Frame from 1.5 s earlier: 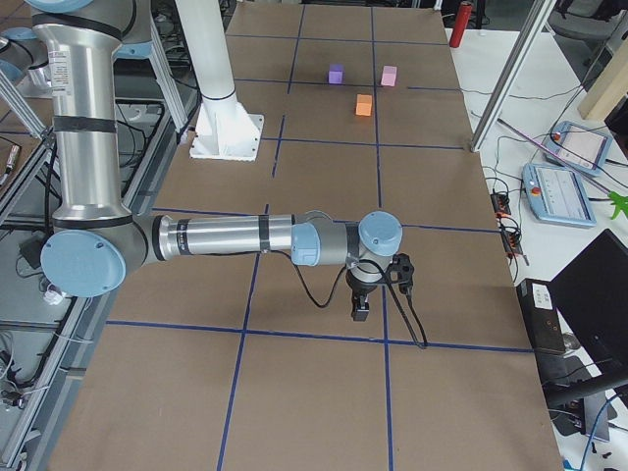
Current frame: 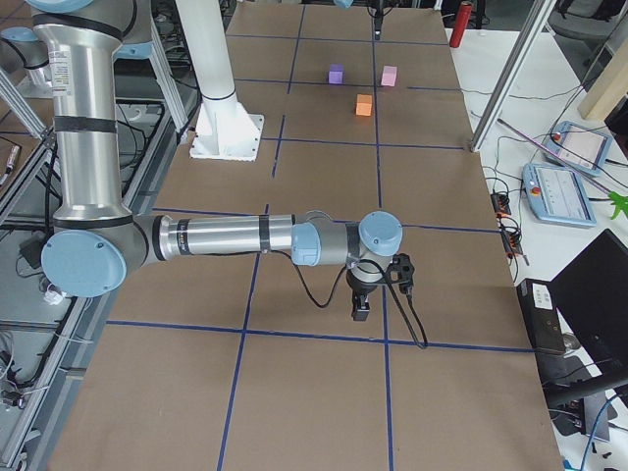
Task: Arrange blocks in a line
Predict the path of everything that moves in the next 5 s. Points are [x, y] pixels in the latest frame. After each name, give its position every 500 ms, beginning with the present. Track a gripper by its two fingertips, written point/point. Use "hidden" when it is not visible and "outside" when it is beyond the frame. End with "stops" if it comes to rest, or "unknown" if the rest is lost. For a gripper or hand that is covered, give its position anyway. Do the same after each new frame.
orange block: [364, 105] [364, 105] [364, 105] [365, 104] [367, 99] [363, 86] [358, 72] stops
left gripper (far arm): [378, 40]/[378, 35] [373, 66]/[373, 60] [368, 92]/[368, 84] [364, 108]/[366, 100] [365, 103]/[369, 95] [361, 90]/[365, 81] [356, 76]/[360, 67] [357, 76]/[358, 69] outside outside outside

